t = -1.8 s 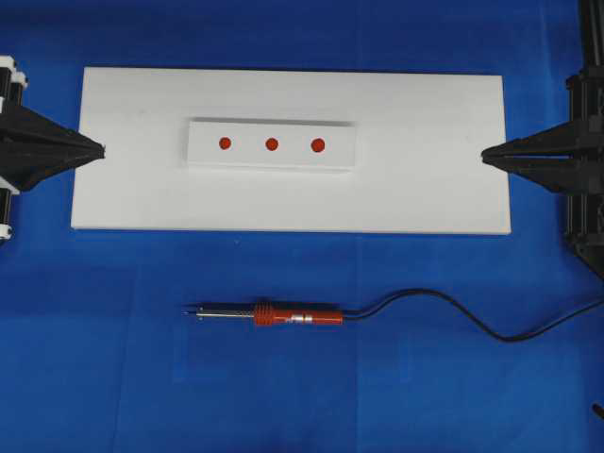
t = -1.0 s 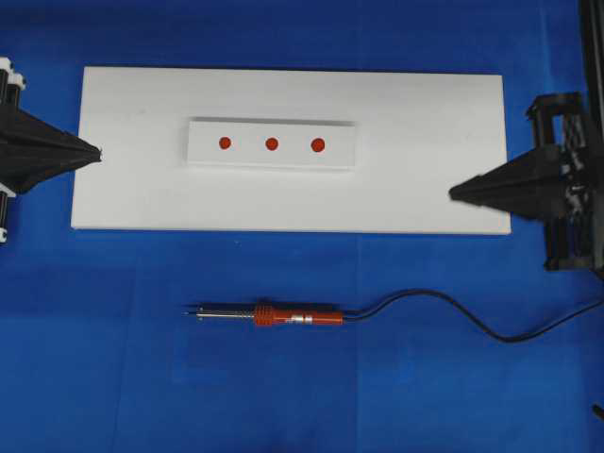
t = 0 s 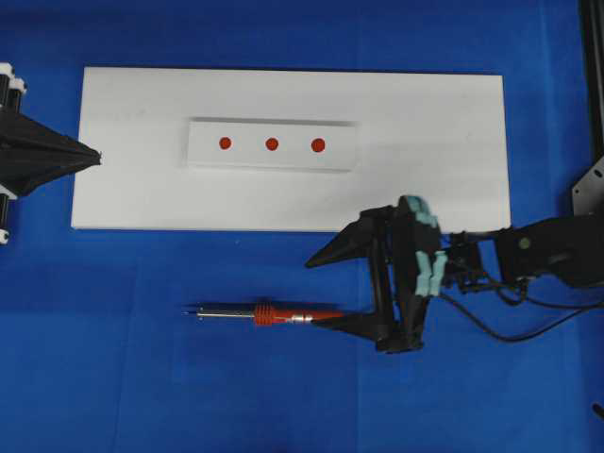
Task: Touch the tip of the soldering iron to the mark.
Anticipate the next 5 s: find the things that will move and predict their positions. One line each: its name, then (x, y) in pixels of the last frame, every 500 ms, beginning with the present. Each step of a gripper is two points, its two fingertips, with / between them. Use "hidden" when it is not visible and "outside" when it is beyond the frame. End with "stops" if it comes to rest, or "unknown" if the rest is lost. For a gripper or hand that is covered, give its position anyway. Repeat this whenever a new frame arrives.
red soldering iron: (265, 315) (265, 315) (264, 320) (265, 316) (276, 296) (289, 228) (300, 136) (310, 119) (321, 120) (323, 126) (310, 139)
robot's right gripper: (317, 327)/(314, 263) (284, 349)/(290, 293) (283, 330)/(284, 323) (283, 327)/(283, 320) (303, 306)/(303, 297) (308, 245)/(308, 236) (317, 130)/(318, 121) (336, 130)/(337, 122) (345, 130)/(346, 122) (343, 128)/(344, 120) (323, 147)/(324, 140)

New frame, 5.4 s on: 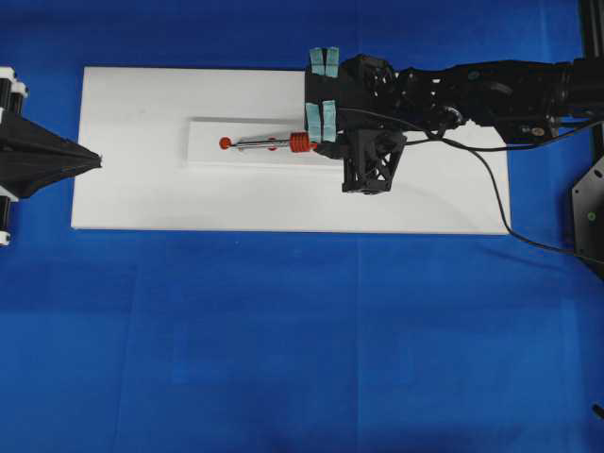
red soldering iron: (302, 143) (302, 142) (301, 142) (300, 142) (301, 142) (300, 132) (304, 119) (347, 118) (375, 120) stops
robot's right gripper: (316, 150)/(317, 142) (316, 148)/(317, 141) (313, 148)/(314, 141) (314, 149)/(315, 142) (315, 150)/(316, 143) (313, 138)/(313, 130) (317, 127)/(318, 119) (369, 124)/(370, 116) (394, 129)/(396, 121) stops

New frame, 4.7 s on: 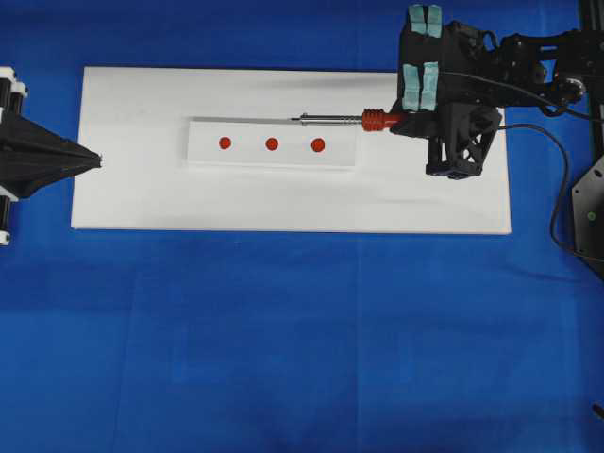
red soldering iron: (375, 120) (369, 125) (361, 132) (352, 139) (347, 143) (347, 143) (347, 135) (354, 101) (388, 106) (415, 112) (423, 114)
robot's right gripper: (392, 129)/(393, 121) (386, 133)/(387, 125) (365, 148)/(366, 141) (361, 150)/(362, 143) (363, 152)/(364, 145) (362, 152)/(363, 144) (361, 148)/(362, 141) (366, 106)/(368, 97) (392, 113)/(393, 105) (441, 124)/(443, 115) (440, 125)/(442, 117)

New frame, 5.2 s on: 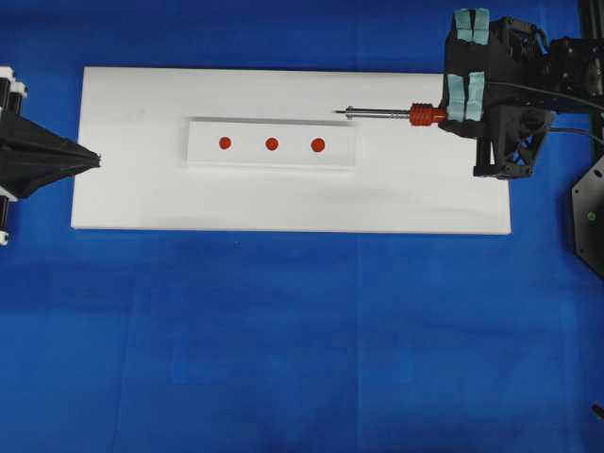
red soldering iron: (423, 114) (414, 118) (407, 126) (400, 135) (394, 144) (394, 144) (394, 141) (399, 123) (398, 136) (391, 198) (384, 261)
robot's right gripper: (440, 126)/(442, 117) (435, 128)/(436, 119) (409, 148)/(410, 141) (410, 154)/(411, 146) (410, 154)/(411, 146) (410, 154)/(411, 146) (410, 154)/(411, 146) (412, 137)/(413, 129) (418, 123)/(419, 114) (421, 211)/(422, 202) (424, 290)/(426, 281)

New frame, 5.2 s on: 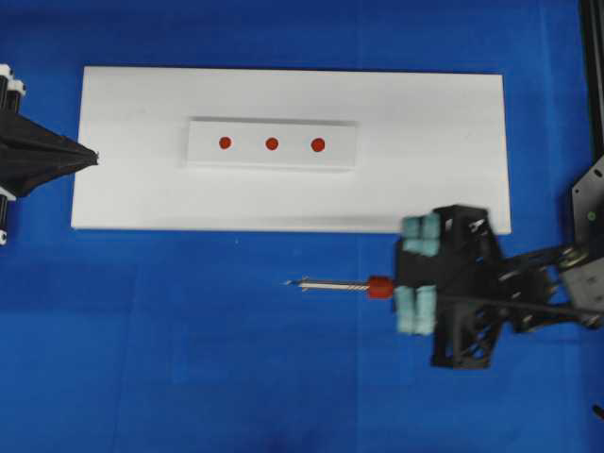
red soldering iron: (381, 287) (319, 290) (257, 293) (253, 324) stops
robot's right gripper: (405, 294)/(406, 285) (303, 301)/(305, 293) (278, 304)/(280, 295) (268, 333)/(269, 325) (271, 334)/(272, 326) (269, 343)/(274, 313) (266, 359)/(275, 296) (288, 343)/(300, 273) (288, 205)/(309, 141) (327, 158)/(351, 95) (456, 154)/(473, 88)

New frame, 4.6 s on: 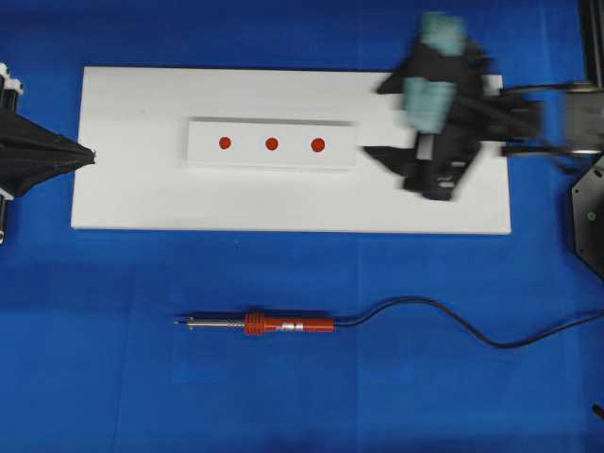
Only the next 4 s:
robot's right gripper: (359, 155)/(382, 90) (473, 159)/(488, 93) (493, 180)/(502, 116) stops

